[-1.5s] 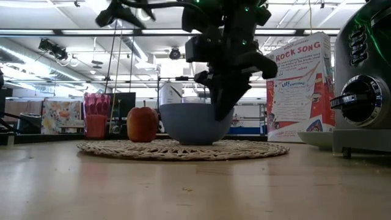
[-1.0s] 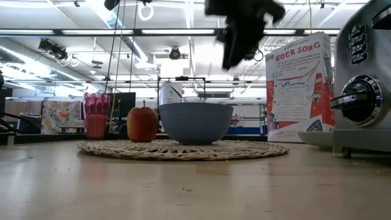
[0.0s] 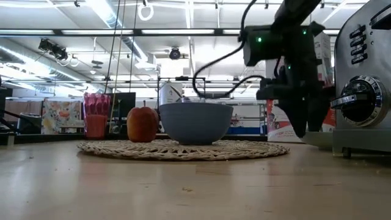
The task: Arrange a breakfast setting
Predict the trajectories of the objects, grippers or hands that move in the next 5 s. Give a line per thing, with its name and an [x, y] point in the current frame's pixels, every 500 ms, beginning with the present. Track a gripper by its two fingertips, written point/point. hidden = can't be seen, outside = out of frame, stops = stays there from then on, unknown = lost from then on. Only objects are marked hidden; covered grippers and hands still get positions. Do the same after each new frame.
green plate: [341, 139] [290, 95] [240, 51] [189, 6] [140, 58] [100, 104] [98, 126] [97, 136] stops
robot's left gripper: outside outside outside outside outside outside outside outside outside [157, 54]/[167, 46] [168, 89]/[177, 82]
robot's right gripper: [303, 137]/[315, 136] [313, 140]/[315, 140] [257, 54]/[258, 55] outside [170, 23]/[169, 23] [163, 118]/[161, 117] [162, 122]/[156, 118] [173, 28]/[167, 30] [193, 11]/[198, 19] outside/[216, 6] outside

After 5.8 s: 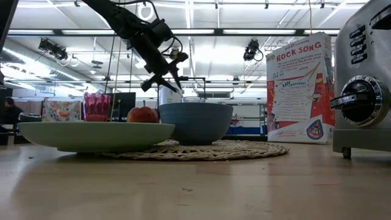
spoon with orange handle: [189, 109] [189, 106] [193, 72] [197, 37] [200, 2] [212, 4] [207, 14] [206, 19] [210, 22] [236, 49] [256, 89]
robot's left gripper: [178, 92]/[182, 89] [182, 88]/[182, 87] [185, 79]/[185, 79] [185, 47]/[185, 46] outside outside outside outside outside/[165, 1] outside/[137, 5] outside
robot's right gripper: outside outside outside/[231, 0] outside outside outside/[218, 3] [204, 12]/[196, 25] [199, 21]/[195, 27] [197, 26]/[197, 27] [237, 64]/[237, 64] [254, 110]/[255, 110]

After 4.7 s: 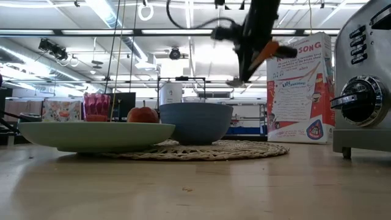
spoon with orange handle: [252, 66] [259, 105] [260, 133] [255, 142] stops
robot's right gripper: [244, 82]/[245, 82] [255, 126]/[256, 126] [254, 144]/[256, 145] [251, 145]/[256, 146] [250, 112]/[254, 113] [281, 11]/[281, 15] outside outside outside outside outside

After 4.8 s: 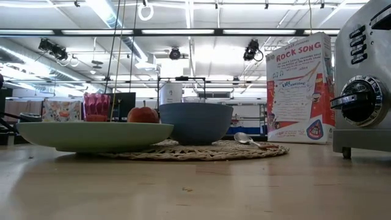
slice of toast: hidden hidden hidden [156, 43] [132, 79] [109, 115] hidden hidden hidden hidden hidden
pink cup of juice: [96, 116] [96, 116] [96, 116] [96, 116] [96, 116] [96, 116] [96, 116] [96, 116] [96, 116] [96, 115] [110, 99]
robot's left gripper: outside outside outside outside outside outside [109, 8]/outside [105, 66]/[114, 66] [103, 96]/[113, 98] [107, 104]/[109, 104] [116, 91]/[117, 91]
robot's right gripper: outside outside outside [167, 42]/[166, 42] [129, 91]/[129, 90] [131, 112]/[126, 105] [159, 45]/[152, 39] outside outside outside outside

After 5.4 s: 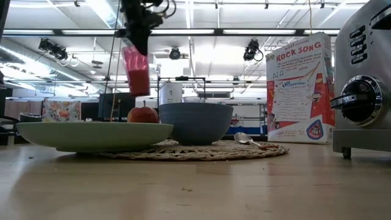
pink cup of juice: [137, 70] [168, 65] [189, 76] [204, 94] [218, 111] [217, 112] stops
robot's left gripper: [142, 58]/[143, 58] [169, 39]/[169, 39] [201, 53]/[202, 53] [210, 79]/[210, 78] [211, 94]/[210, 94] [207, 96]/[207, 96] [210, 95]/[209, 95] [210, 95]/[209, 95] [213, 97]/[212, 97] [212, 99]/[211, 99] [209, 98]/[208, 98]
robot's right gripper: outside outside outside outside outside/[245, 1] outside outside outside outside stops

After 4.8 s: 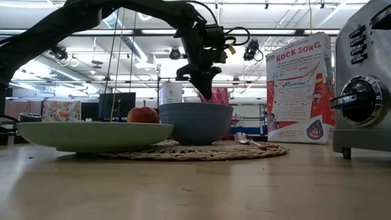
robot's left gripper: [209, 98]/[208, 98] [211, 97]/[210, 97] [210, 98]/[209, 98] [206, 96]/[205, 96] [210, 95]/[208, 95] [214, 93]/[211, 94] [211, 74]/[209, 74] outside outside outside outside

